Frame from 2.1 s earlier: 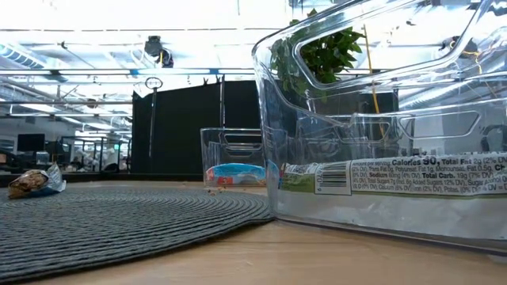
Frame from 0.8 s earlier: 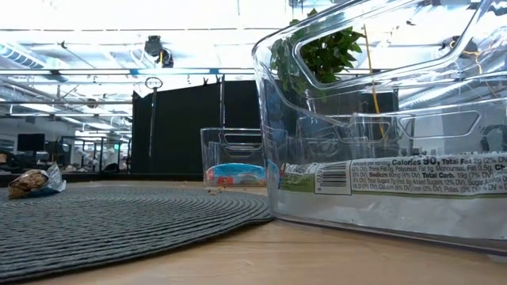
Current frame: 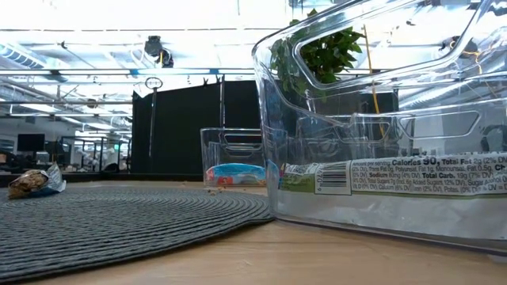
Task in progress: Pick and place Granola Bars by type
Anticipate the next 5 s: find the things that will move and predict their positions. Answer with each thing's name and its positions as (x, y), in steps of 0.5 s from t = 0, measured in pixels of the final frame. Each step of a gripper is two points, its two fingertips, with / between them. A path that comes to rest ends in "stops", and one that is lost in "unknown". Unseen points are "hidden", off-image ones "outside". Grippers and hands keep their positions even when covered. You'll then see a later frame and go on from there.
granola bar in white wrapper: hidden hidden hidden (315, 61) (322, 108) (326, 150) hidden hidden hidden hidden hidden
robot's right gripper: outside outside outside (328, 58)/(328, 59) (333, 103)/(333, 103) (352, 143)/(352, 143) (356, 163)/(356, 163) (364, 165)/(359, 163) (347, 125)/(341, 126) (271, 36)/(274, 52) outside/(239, 2)

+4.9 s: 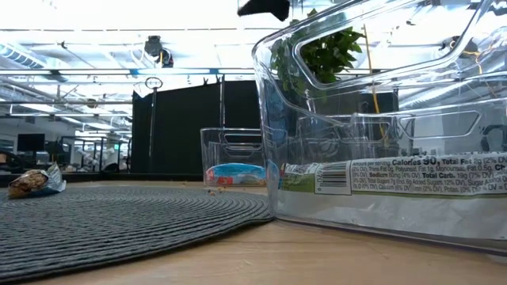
granola bar in torn foil wrapper: (36, 183) (36, 183) (36, 183) (36, 183) (36, 183) (36, 183) (36, 183) (32, 184) (28, 184) (39, 170) (98, 101)
robot's left gripper: outside (161, 1)/outside (105, 42)/(115, 19) (48, 109)/(20, 90) (68, 130)/(0, 121) (75, 167)/outside (67, 186)/outside (53, 187)/(9, 190) (26, 192)/(8, 193) (23, 189)/(23, 189) (103, 106)/(103, 106)
robot's right gripper: outside/(243, 14) outside outside outside outside outside outside outside outside outside outside

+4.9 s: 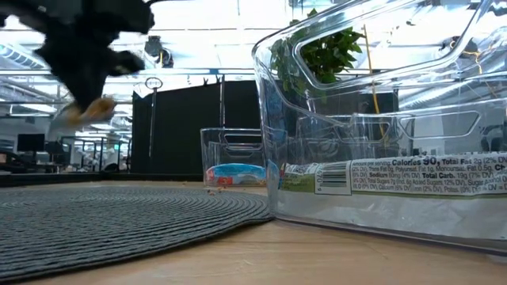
granola bar in torn foil wrapper: (82, 116) (160, 43) (208, 0) hidden hidden hidden hidden hidden hidden hidden (304, 48)
robot's left gripper: (87, 121)/(87, 121) (178, 36)/(178, 36) outside outside outside outside outside outside outside outside outside
robot's right gripper: outside outside outside outside outside outside outside outside outside outside (298, 40)/(298, 41)

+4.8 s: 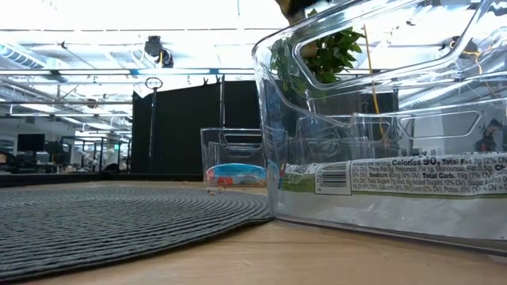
granola bar in torn foil wrapper: (299, 25) (311, 81) (321, 121) (326, 139) hidden hidden hidden hidden hidden hidden hidden
robot's left gripper: outside outside (149, 14)/outside (156, 43)/(158, 11) (148, 47)/(146, 13) (136, 73)/(130, 39) (132, 66)/(121, 31) (129, 72)/(117, 42) (133, 84)/(118, 54) (133, 92)/(120, 65) (133, 94)/(120, 68)
robot's right gripper: (288, 2)/(288, 3) (317, 88)/(317, 88) (347, 135)/(346, 135) (346, 146)/(345, 146) (334, 133)/(334, 134) (313, 86)/(317, 93) outside/(331, 0) (381, 24)/(372, 40) (393, 40)/(385, 52) (397, 71)/(390, 80) (397, 75)/(391, 85)

